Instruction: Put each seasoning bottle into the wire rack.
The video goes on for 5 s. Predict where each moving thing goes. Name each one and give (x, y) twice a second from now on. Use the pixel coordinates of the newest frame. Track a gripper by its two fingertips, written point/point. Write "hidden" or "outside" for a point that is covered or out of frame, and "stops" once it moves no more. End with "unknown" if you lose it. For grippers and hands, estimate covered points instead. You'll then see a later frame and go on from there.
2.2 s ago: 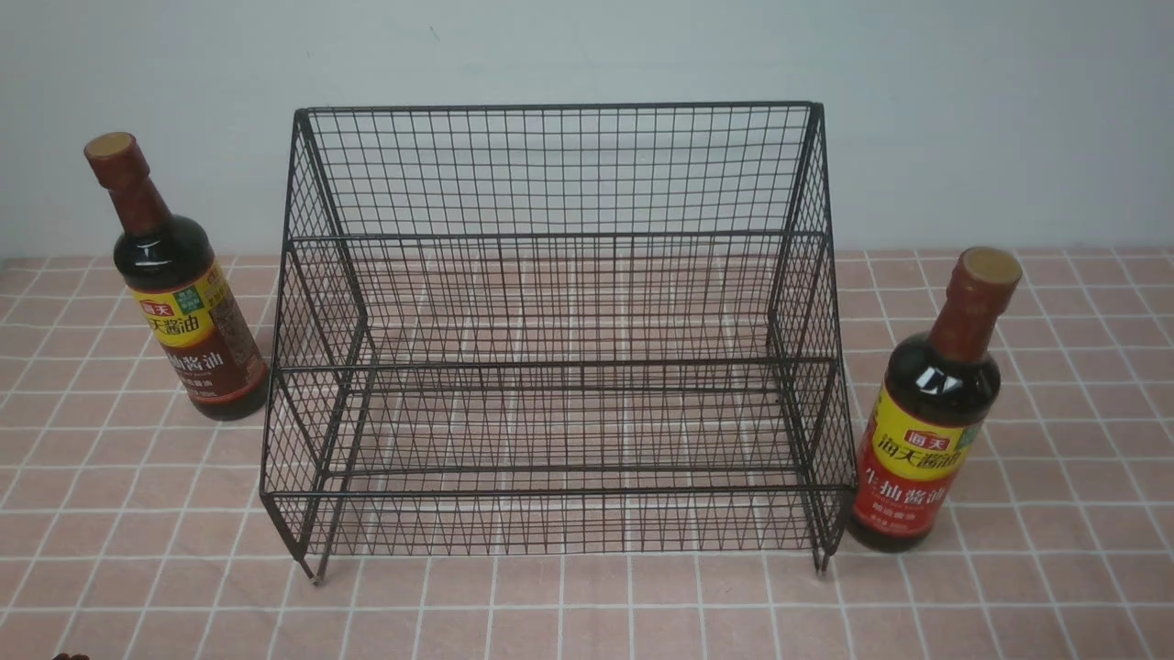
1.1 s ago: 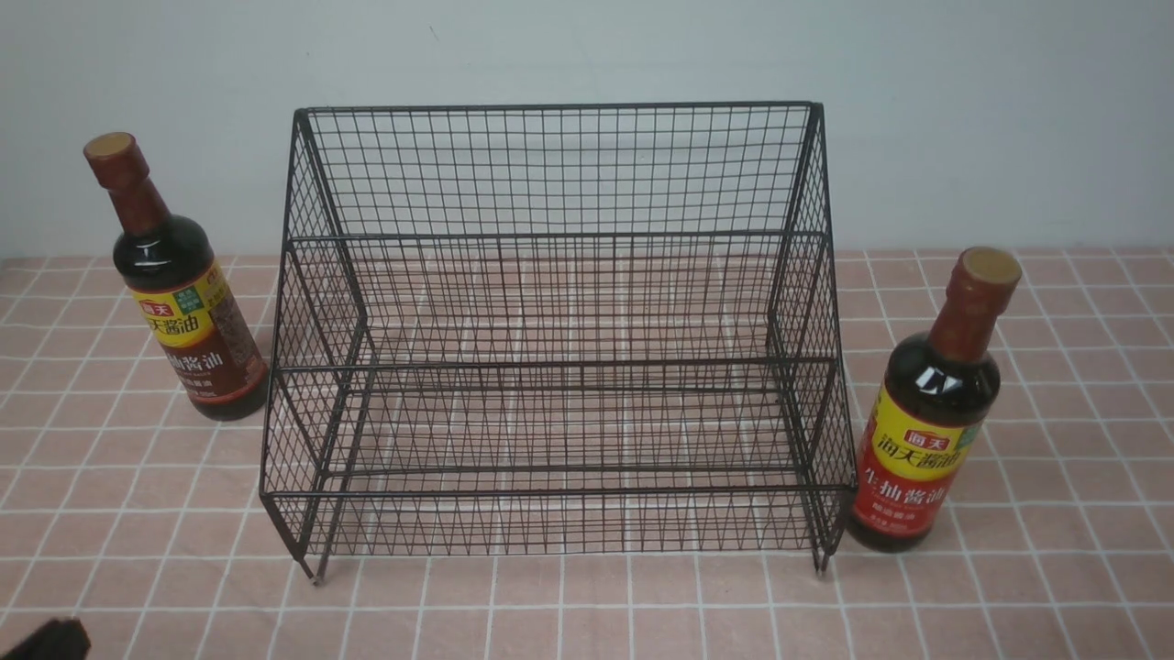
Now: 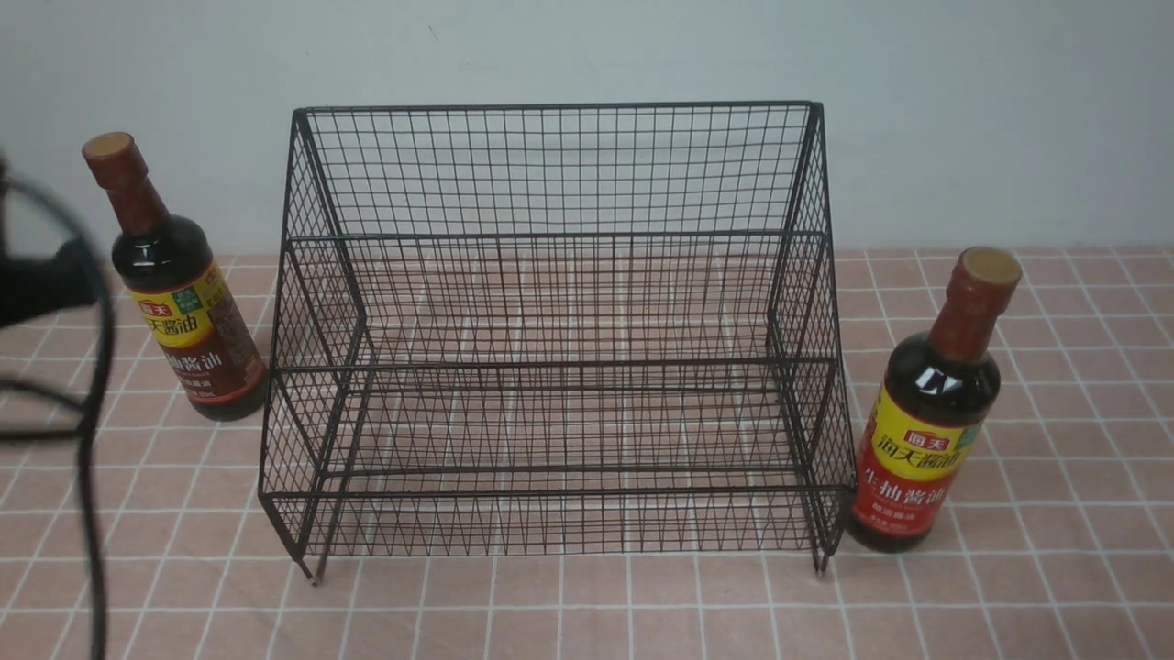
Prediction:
soy sauce bottle with brown label: (182, 293) (182, 293) (182, 293) (178, 295) (56, 116) (123, 118) (259, 186) (364, 242) (422, 297) (437, 317) (441, 316)
robot's left gripper: outside/(1, 147) (21, 72)/(131, 59) (53, 132)/(154, 117) (108, 159)/(154, 154) outside outside outside (337, 52)/(381, 53) (402, 163)/(441, 167) (388, 129)/(446, 140) (244, 82)/(244, 82)

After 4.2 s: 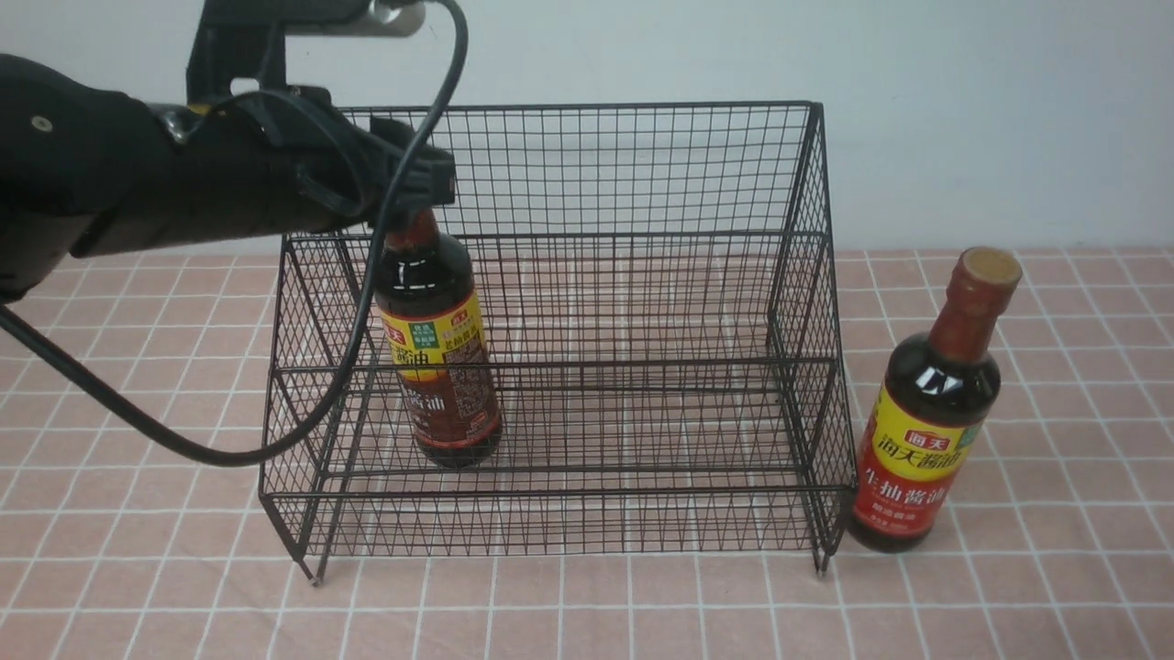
robot's left gripper: (401, 161)/(446, 166) (347, 39)/(381, 48) (95, 173)/(95, 173) outside outside (64, 658)/(64, 658) outside outside stops

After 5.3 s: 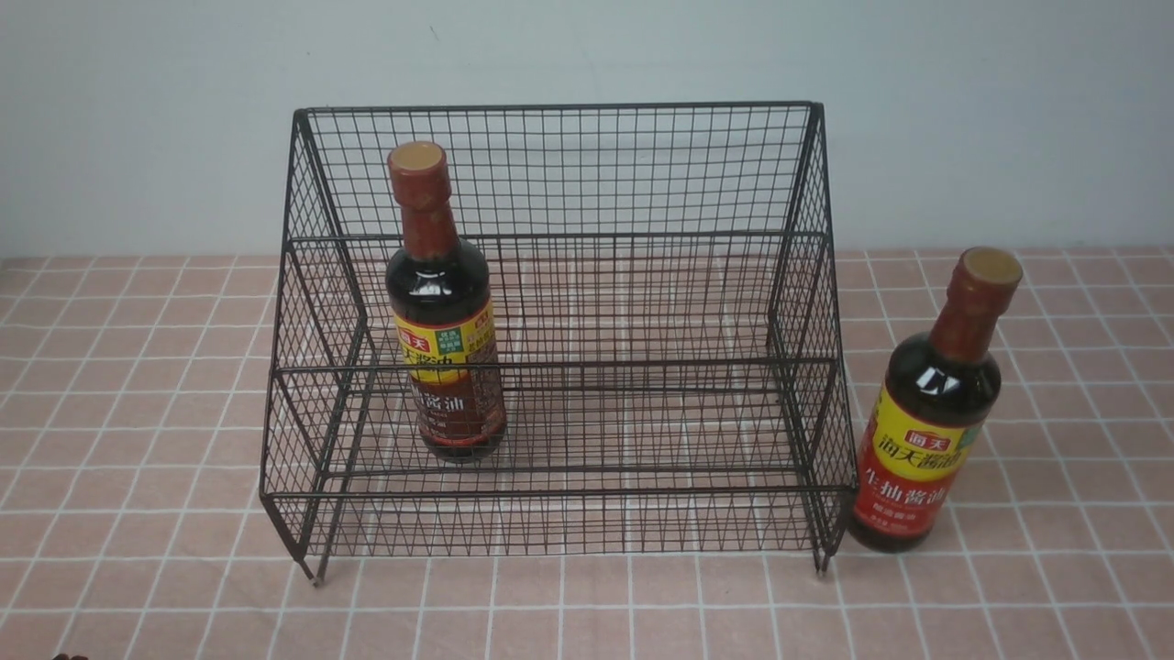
soy sauce bottle with red label: (932, 412) (932, 412) (948, 404) (1048, 216) (958, 215) (813, 290) (760, 340) (743, 387) stops
robot's right gripper: outside (944, 238)/(1032, 222) (925, 280)/(971, 269) outside outside (752, 68)/(804, 46) (689, 176)/(734, 155) (699, 235)/(747, 213) (801, 137)/(903, 101) outside outside

